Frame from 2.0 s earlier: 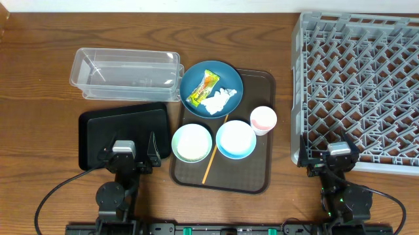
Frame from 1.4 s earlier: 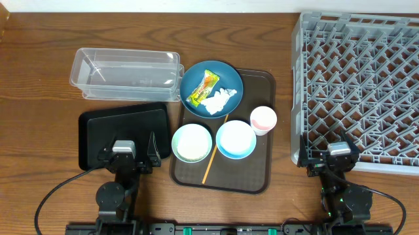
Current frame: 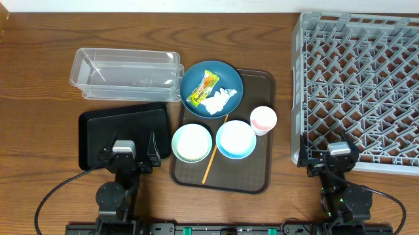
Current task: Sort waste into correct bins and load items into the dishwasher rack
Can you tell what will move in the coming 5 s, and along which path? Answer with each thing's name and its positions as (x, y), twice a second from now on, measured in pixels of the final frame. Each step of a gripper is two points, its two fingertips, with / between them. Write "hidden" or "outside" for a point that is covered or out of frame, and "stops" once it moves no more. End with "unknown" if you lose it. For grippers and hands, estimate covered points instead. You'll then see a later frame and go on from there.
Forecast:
robot's left gripper: (117, 133)/(152, 134) (117, 133)/(152, 134) (117, 133)/(152, 134) (120, 141)/(153, 139) (117, 134)/(152, 130) (119, 138)/(154, 133) (127, 125)/(161, 122) (178, 80)/(208, 89) (203, 90)/(227, 101) (212, 97)/(232, 107) (214, 98)/(231, 106)
robot's right gripper: (301, 136)/(338, 130) (301, 136)/(338, 130) (301, 136)/(338, 130) (302, 135)/(337, 133) (310, 126)/(347, 126) (312, 125)/(351, 125) (310, 126)/(349, 126) (310, 126)/(348, 126) (310, 129)/(348, 129) stops

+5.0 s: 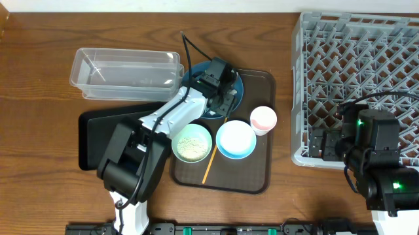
crumpled white napkin: (218, 101) (220, 101) (221, 97) (186, 60) (157, 66) (159, 81) (159, 81) (159, 81) (159, 81) (159, 81) hidden
yellow snack wrapper: hidden hidden hidden (204, 89) (204, 89) (204, 89) (204, 89) (205, 89) (208, 88) (212, 82) (198, 58)
robot's left gripper: (214, 98)/(231, 106) (218, 102)/(226, 106) (220, 97)/(221, 98) (169, 62)/(170, 62) (147, 62)/(160, 63) (188, 70)/(205, 76) (193, 88)/(213, 97) (194, 94)/(210, 102) (205, 100)/(210, 103) (205, 103)/(205, 103) (183, 73)/(184, 74)

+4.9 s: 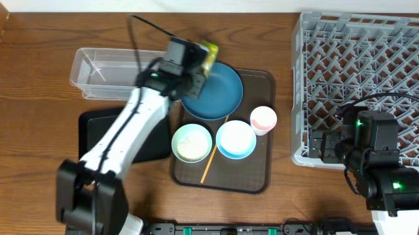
yellow snack wrapper: (206, 61) (163, 48) hidden hidden hidden (141, 80) (141, 80) (141, 80) hidden hidden hidden
pink cup: (263, 121) (263, 121) (263, 121) (263, 121) (263, 121) (263, 121) (262, 120) (254, 109) (239, 88) (248, 92) (254, 98)
robot's left gripper: (192, 78)/(193, 78) (146, 67)/(156, 69) (146, 77)/(160, 79) (163, 102)/(183, 105) (207, 92)/(227, 99) (243, 112)/(260, 122) (256, 118)/(257, 118) (235, 91)/(235, 92) (219, 83)/(219, 83) (234, 92)/(234, 92) (241, 98)/(241, 98)
robot's right gripper: (310, 133)/(348, 134) (310, 133)/(348, 134) (310, 133)/(348, 134) (310, 131)/(348, 132) (310, 131)/(348, 132) (310, 132)/(348, 133) (310, 133)/(348, 134) (310, 117)/(348, 118) (274, 108)/(302, 99) (259, 119)/(271, 91) (254, 122)/(262, 91)

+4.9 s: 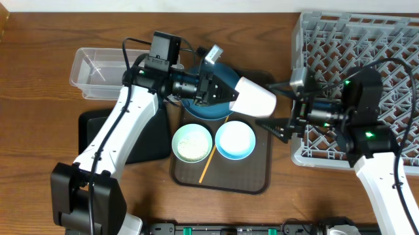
pink cup: (253, 98) (255, 99) (252, 104) (246, 118) (235, 144) (235, 144) (235, 144) (235, 144) (236, 143) (236, 141) (228, 132)
robot's left gripper: (240, 97)/(240, 97) (241, 98)/(241, 98) (241, 98)/(241, 98) (234, 98)/(238, 97) (228, 99)/(231, 98) (210, 129)/(220, 126) (216, 138)/(228, 135) (222, 146)/(233, 141) (227, 147)/(238, 142) (237, 141)/(242, 139) (241, 139)/(241, 139)
robot's right gripper: (256, 121)/(265, 89) (253, 120)/(259, 93) (253, 116)/(259, 89) (255, 116)/(261, 102) (256, 117)/(267, 100) (273, 111)/(293, 104) (286, 112)/(311, 108) stops

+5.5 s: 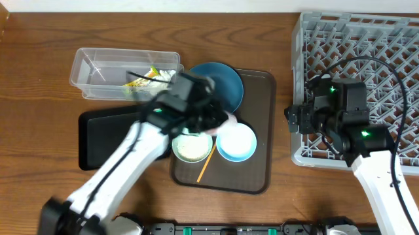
pink cup: (219, 123) (217, 97) (225, 104) (230, 107) (233, 109) (236, 109) (251, 105) (304, 94) (383, 104) (415, 121) (412, 129)
robot's left gripper: (227, 116)/(227, 116) (217, 96)/(217, 96) (221, 105)/(221, 105) (230, 112)/(230, 112) (230, 112)/(230, 112) (230, 110)/(230, 112) (213, 111)/(221, 111) (169, 123)/(184, 122) (165, 122)/(180, 121) stops
robot's right gripper: (285, 111)/(315, 106) (258, 107)/(278, 88) (252, 126)/(259, 97) (244, 126)/(251, 98) (240, 123)/(243, 100) (240, 120)/(243, 104) (249, 119)/(260, 109) (304, 94)/(324, 91) (395, 104)/(416, 114) outside (413, 122)/outside

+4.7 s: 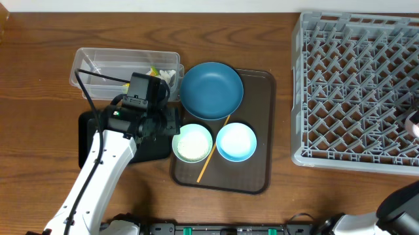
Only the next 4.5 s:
pink cup: (417, 125) (409, 132) (407, 132) (407, 132) (407, 131) hidden (407, 131) stops
light blue bowl: (236, 142) (236, 142) (236, 142) (236, 142) (236, 142) (237, 142) (237, 142) (251, 129) (277, 103) (292, 88)
robot's left gripper: (165, 122)/(180, 121) (153, 124)/(170, 123) (122, 124)/(142, 118) (118, 125)/(146, 118) stops
robot's right gripper: outside (408, 125)/outside (399, 116)/outside (393, 99)/outside (304, 83)/(335, 84) (250, 119)/(270, 113) (250, 142)/(263, 139) (257, 143)/(257, 142) (272, 121)/(272, 121) (357, 66)/(357, 66)

